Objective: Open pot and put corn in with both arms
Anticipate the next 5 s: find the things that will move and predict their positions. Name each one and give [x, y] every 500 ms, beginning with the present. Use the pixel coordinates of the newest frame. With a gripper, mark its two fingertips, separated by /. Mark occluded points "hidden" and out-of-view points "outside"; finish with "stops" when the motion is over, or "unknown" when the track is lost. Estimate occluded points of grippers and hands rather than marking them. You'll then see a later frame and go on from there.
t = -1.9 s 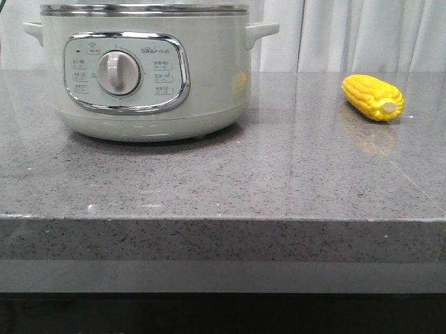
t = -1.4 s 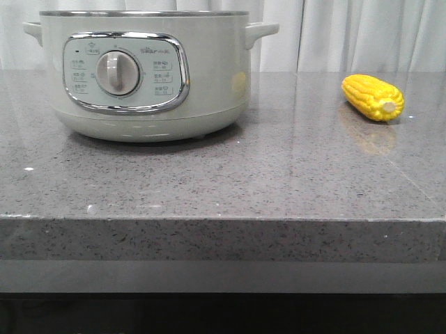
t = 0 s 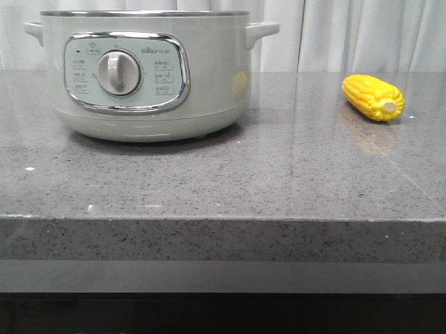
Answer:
yellow corn cob: [373, 97] [373, 97] [375, 98] [376, 98] [361, 91] [297, 59] [233, 27] [175, 7] hidden hidden hidden
robot's right gripper: outside [409, 12]/outside [362, 66]/[404, 64] [353, 98]/[391, 97] [360, 87]/[388, 86] outside outside outside/[194, 7] [158, 19]/[199, 28] outside outside

